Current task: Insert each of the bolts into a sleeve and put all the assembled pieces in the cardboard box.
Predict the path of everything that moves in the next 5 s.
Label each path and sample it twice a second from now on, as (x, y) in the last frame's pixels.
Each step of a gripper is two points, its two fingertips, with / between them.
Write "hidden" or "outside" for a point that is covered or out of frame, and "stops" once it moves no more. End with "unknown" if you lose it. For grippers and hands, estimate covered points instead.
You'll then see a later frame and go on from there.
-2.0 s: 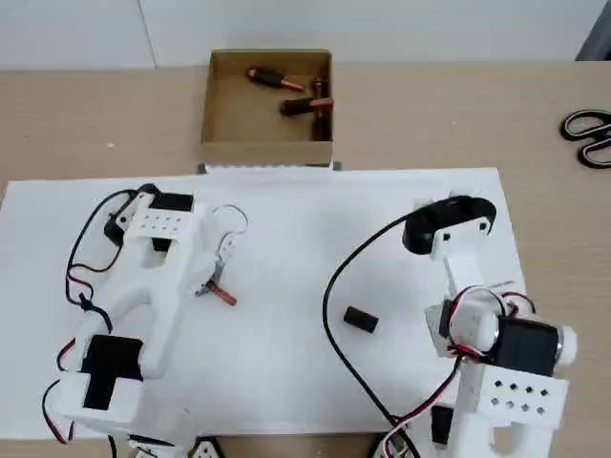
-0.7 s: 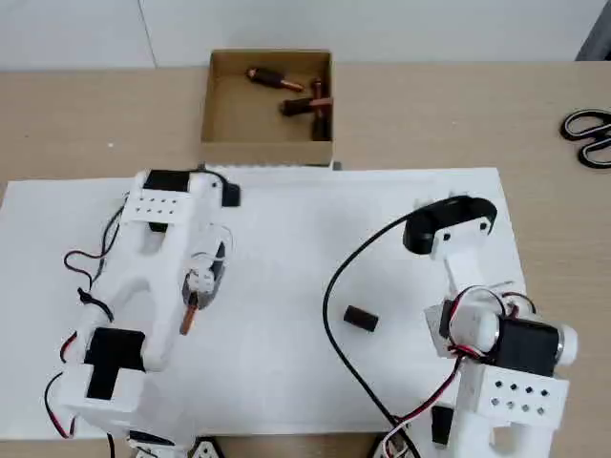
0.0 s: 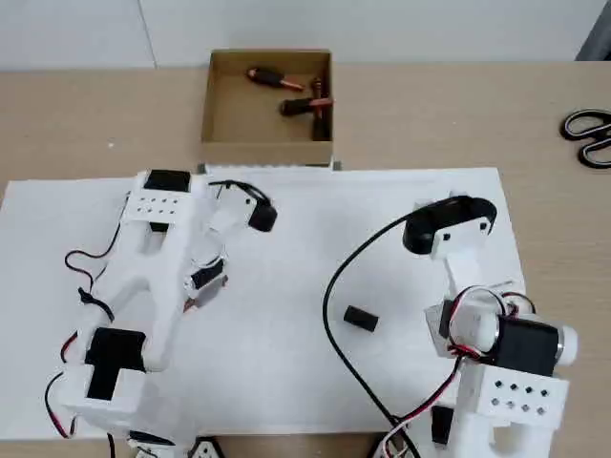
copper bolt: (203, 295) (203, 307) (203, 306) (202, 301) (195, 277) (187, 254) (158, 229) (136, 256) (149, 260) (183, 241) (241, 230)
black sleeve: hidden hidden hidden hidden hidden hidden hidden (428, 275) (362, 273) (307, 276) (302, 269)
left gripper: (192, 294)/(201, 305) (198, 298)/(209, 306) (200, 297)/(212, 306) (200, 292)/(213, 302) (196, 270)/(208, 281) (191, 248)/(203, 260) (154, 220)/(173, 226) (128, 242)/(151, 242) (137, 250)/(158, 246) (162, 230)/(179, 222) (218, 221)/(241, 212)
right gripper: (460, 323)/(482, 318) (460, 323)/(482, 318) (454, 320)/(476, 315) (449, 318)/(471, 312) (449, 316)/(471, 309) (449, 313)/(472, 305) (449, 284)/(478, 273) (413, 276)/(441, 268) (349, 276)/(373, 266) (294, 278)/(317, 266) (288, 268)/(311, 254)

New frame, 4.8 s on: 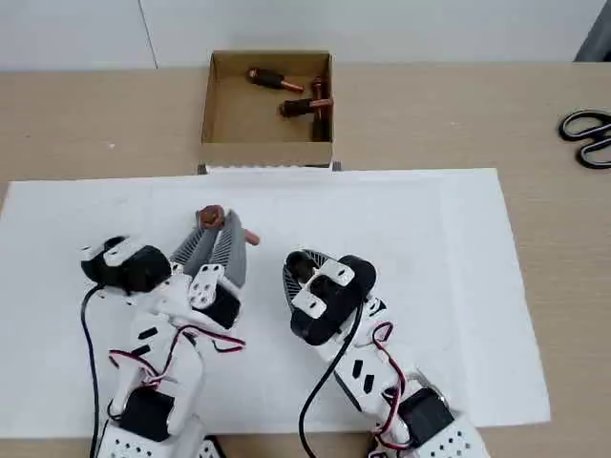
copper bolt: (232, 228) (255, 232) (269, 242) (283, 252) (282, 251) (292, 272) (301, 282) (300, 284) (288, 277) (312, 266) (346, 255)
black sleeve: (302, 266) (302, 272) (305, 270) (309, 268) (305, 272) (305, 275) (305, 281) (301, 282) (301, 282) (323, 272) (352, 258)
left gripper: (209, 219)/(232, 211) (232, 224)/(255, 215) (246, 231)/(270, 224) (260, 239)/(284, 234) (257, 237)/(282, 232) (267, 254)/(292, 251) (277, 266)/(300, 265) (276, 267)/(299, 268) (267, 252)/(306, 262) (240, 250)/(276, 259) (209, 252)/(236, 256)
right gripper: (287, 266)/(310, 251) (288, 271)/(311, 258) (292, 271)/(315, 256) (296, 270)/(319, 255) (292, 273)/(314, 257) (290, 276)/(309, 259) (289, 280)/(309, 263) (287, 281)/(305, 264) (287, 283)/(306, 265) (307, 270)/(329, 253) (332, 252)/(357, 237)

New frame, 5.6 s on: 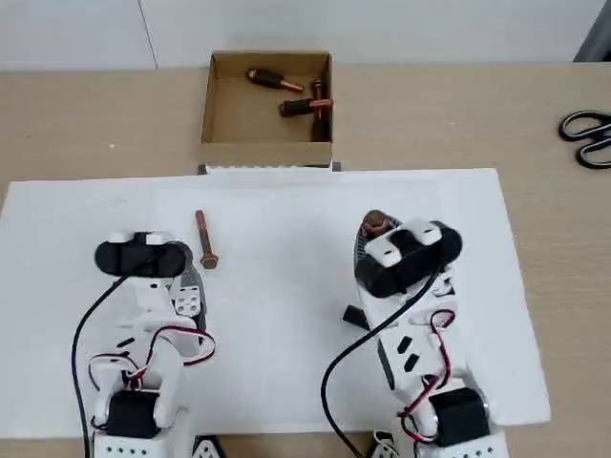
copper bolt: (386, 242) hidden hidden hidden hidden hidden (290, 87) stops
black sleeve: (386, 242) hidden hidden hidden hidden hidden (275, 94) stops
right gripper: (362, 232)/(390, 219) (335, 124)/(359, 113) (290, 78)/(312, 66) (262, 81)/(283, 61) (261, 98)/(287, 74) (294, 132)/(321, 113) (345, 200)/(372, 180) (363, 301)/(379, 267) (361, 335)/(373, 297) (359, 335)/(369, 302) (358, 332)/(367, 304)

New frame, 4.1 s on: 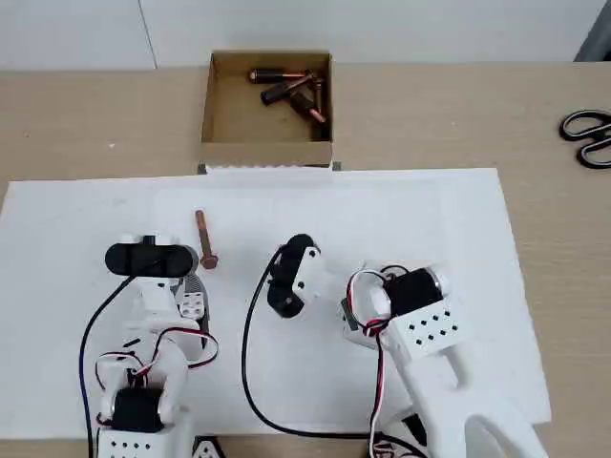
left gripper: (176, 260)/(191, 260) (176, 260)/(191, 260) (176, 260)/(191, 260) (176, 260)/(191, 260) (176, 260)/(191, 260) (175, 266)/(190, 266) (149, 267)/(164, 267) (132, 233)/(155, 231) (166, 229)/(201, 220) (181, 249)/(225, 239) (183, 250)/(222, 242)
right gripper: (360, 338)/(371, 301) (359, 334)/(369, 303) (358, 331)/(367, 305) (358, 323)/(366, 302) (360, 300)/(370, 278) (385, 287)/(399, 268) (440, 303)/(458, 292) (449, 306)/(468, 301) stops

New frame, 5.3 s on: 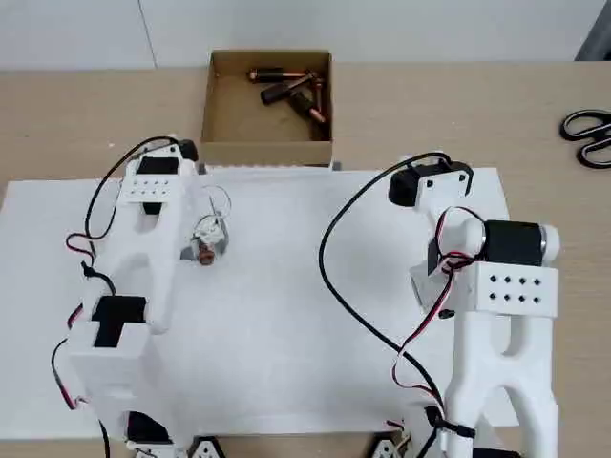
copper bolt: (201, 238) (193, 236) (180, 229) (176, 229) (176, 229) (190, 252) stops
copper bolt with black sleeve: (306, 107) (306, 107) (306, 107) (306, 107) (305, 109) (294, 116) (305, 116) stops
left gripper: (185, 257)/(220, 253) (184, 252)/(202, 249) (187, 238)/(193, 225) (192, 235)/(195, 222) (192, 236)/(195, 222) (177, 246)/(189, 202) (173, 249)/(225, 211) (157, 251)/(221, 235) (134, 238)/(180, 265) (158, 230)/(182, 268) (188, 228)/(196, 267)

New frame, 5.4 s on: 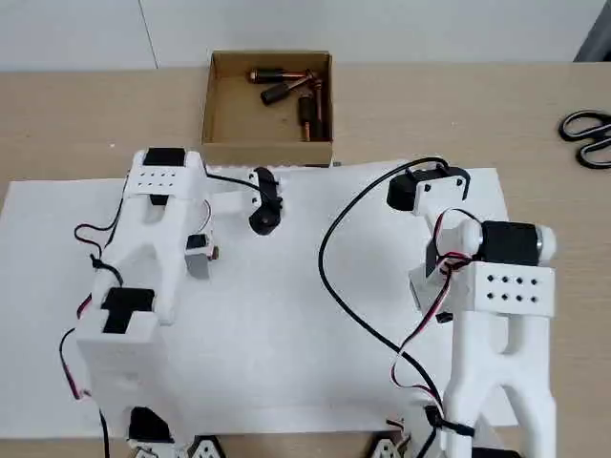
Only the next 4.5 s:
copper bolt: (187, 252) (187, 249) (194, 204) (207, 200) (218, 202) (218, 225) (226, 241) (247, 246) (268, 251) (276, 258)
black sleeve: (450, 315) (450, 315) (447, 314) (444, 300) (442, 288) hidden hidden hidden hidden (309, 284)
left gripper: (194, 239)/(200, 278) (196, 242)/(199, 258) (204, 198)/(209, 215) (212, 192)/(226, 203) (217, 191)/(239, 197) (215, 213)/(236, 212) (219, 228)/(240, 222) (232, 232)/(254, 225) (246, 235)/(267, 228) (252, 239)/(274, 233)
right gripper: (447, 310)/(466, 305) (447, 310)/(466, 305) (443, 310)/(463, 304) (437, 299)/(460, 293) (429, 287)/(455, 280) (411, 267)/(437, 260) (386, 261)/(410, 252) (348, 275)/(370, 263) (310, 288)/(331, 274) (301, 290)/(322, 274)

